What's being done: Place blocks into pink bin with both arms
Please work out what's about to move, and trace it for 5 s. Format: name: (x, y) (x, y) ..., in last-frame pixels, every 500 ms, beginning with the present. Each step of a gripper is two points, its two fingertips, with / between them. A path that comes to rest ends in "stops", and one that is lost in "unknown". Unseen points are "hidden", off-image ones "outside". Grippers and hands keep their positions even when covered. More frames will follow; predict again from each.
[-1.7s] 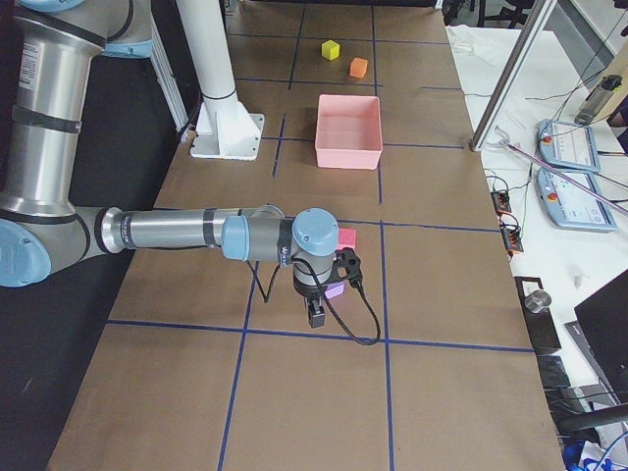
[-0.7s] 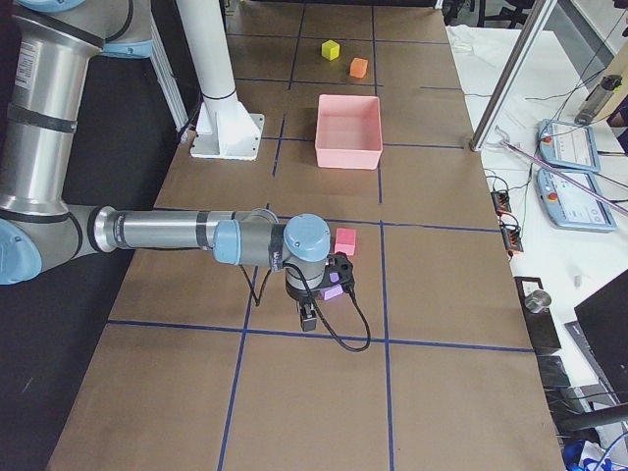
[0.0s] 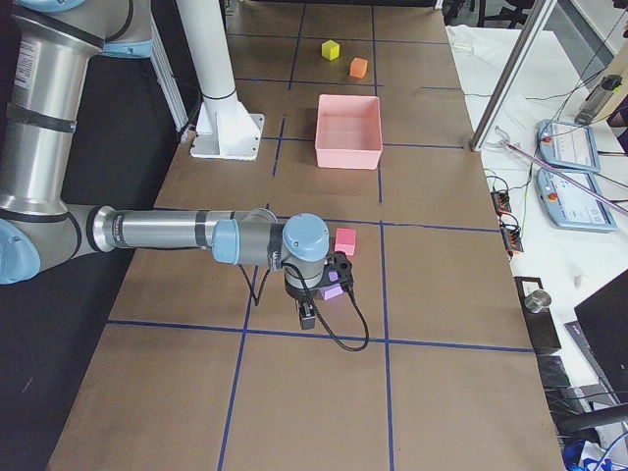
purple block: (331, 286) (330, 286) (329, 286) (329, 286) (328, 286) (329, 278) (331, 266) (332, 240) (332, 187) (331, 147) (329, 132)
robot's left gripper: outside outside outside outside outside outside outside outside outside outside/(337, 5) (341, 16)/(332, 20)
robot's right gripper: (298, 287)/(305, 320) (302, 279)/(310, 312) (306, 270)/(317, 300) (318, 268)/(331, 295) (322, 265)/(335, 290) (322, 272)/(334, 294) (326, 273)/(335, 288) (329, 233)/(339, 247) (332, 176)/(338, 191) (328, 135)/(329, 150) (329, 127)/(327, 140)

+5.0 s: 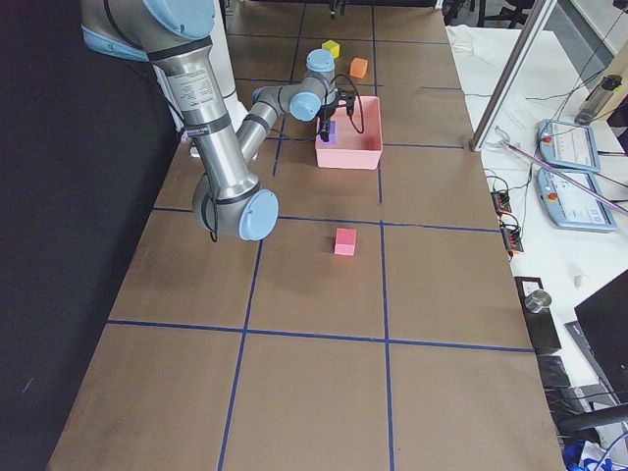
purple block: (329, 132) (333, 142) (338, 151) (338, 151) (338, 151) (338, 151) hidden hidden hidden hidden hidden
yellow block: (331, 50) (331, 50) (331, 50) (331, 50) (332, 51) (332, 53) (333, 59) (334, 69) (335, 79) (336, 106) (336, 119)
robot's left gripper: (341, 16)/(332, 20) (339, 25)/(329, 30) (339, 35)/(328, 42) (338, 42)/(327, 49) (334, 47)/(324, 53) (334, 52)/(328, 56) (341, 53)/(335, 58) (344, 59)/(340, 64) (333, 84)/(331, 91) (335, 107)/(334, 115) (335, 104)/(334, 115)
robot's right gripper: (329, 127)/(327, 140) (334, 122)/(331, 139) (335, 120)/(331, 138) (335, 120)/(331, 138) (335, 119)/(331, 137) (336, 118)/(332, 137) (333, 128)/(329, 148) (337, 136)/(331, 156) (341, 149)/(335, 170) (340, 171)/(336, 192) (350, 203)/(350, 224)

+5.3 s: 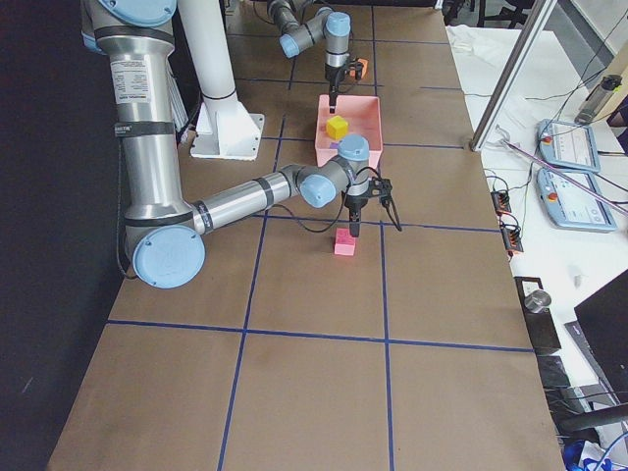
pink-red block: (345, 241) (345, 241) (345, 241) (345, 241) (348, 214) (352, 189) (356, 165) (360, 140) (363, 141) stops
robot's left gripper: (335, 103)/(333, 113) (334, 102)/(333, 112) (333, 99)/(332, 108) (332, 82)/(330, 89) (337, 63)/(335, 68) (343, 41)/(343, 46) (346, 31)/(344, 37) (347, 30)/(344, 37) (350, 36)/(344, 43) (357, 47)/(350, 55) (364, 54)/(358, 63)
robot's right gripper: (356, 214)/(355, 236) (354, 224)/(352, 246) (350, 231)/(348, 252) (343, 231)/(342, 252) (345, 213)/(345, 228) (348, 151)/(347, 166) (350, 123)/(347, 137) (357, 123)/(353, 138) (363, 115)/(357, 135) (355, 135)/(351, 157) (343, 154)/(340, 178)

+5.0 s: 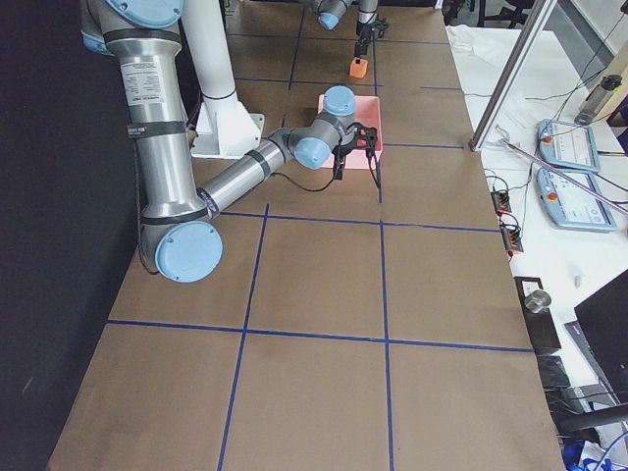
orange block: (358, 68) (358, 68) (360, 67) (362, 66) (363, 72) (362, 92) (360, 112) (361, 119) stops
robot's left gripper: (364, 54)/(358, 63) (363, 56)/(357, 65) (360, 66)/(354, 75) (360, 70)/(356, 76) (363, 72)/(361, 76) (361, 92)/(360, 96) (362, 101)/(361, 106) (365, 78)/(364, 84) (359, 45)/(358, 52) (362, 11)/(358, 21) outside
robot's right gripper: (343, 154)/(340, 178) (342, 155)/(339, 179) (342, 156)/(338, 179) (342, 155)/(338, 179) (342, 157)/(338, 181) (341, 165)/(338, 189) (340, 168)/(337, 192) (342, 177)/(339, 201) (344, 208)/(345, 233) (337, 240)/(339, 268) (319, 274)/(323, 305)

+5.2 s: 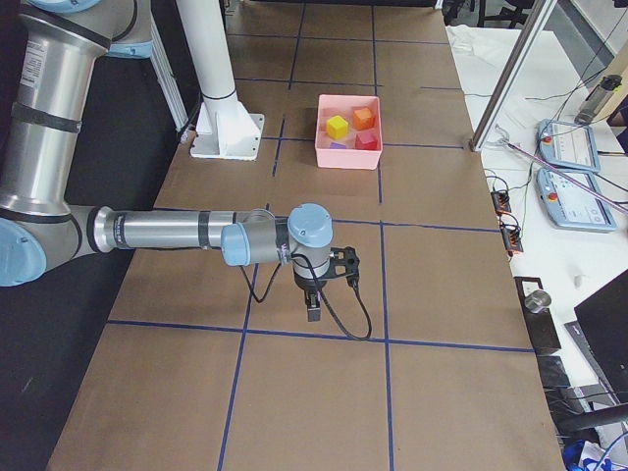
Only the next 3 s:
robot's right gripper: (312, 282)/(315, 314) (305, 290)/(305, 323) stops

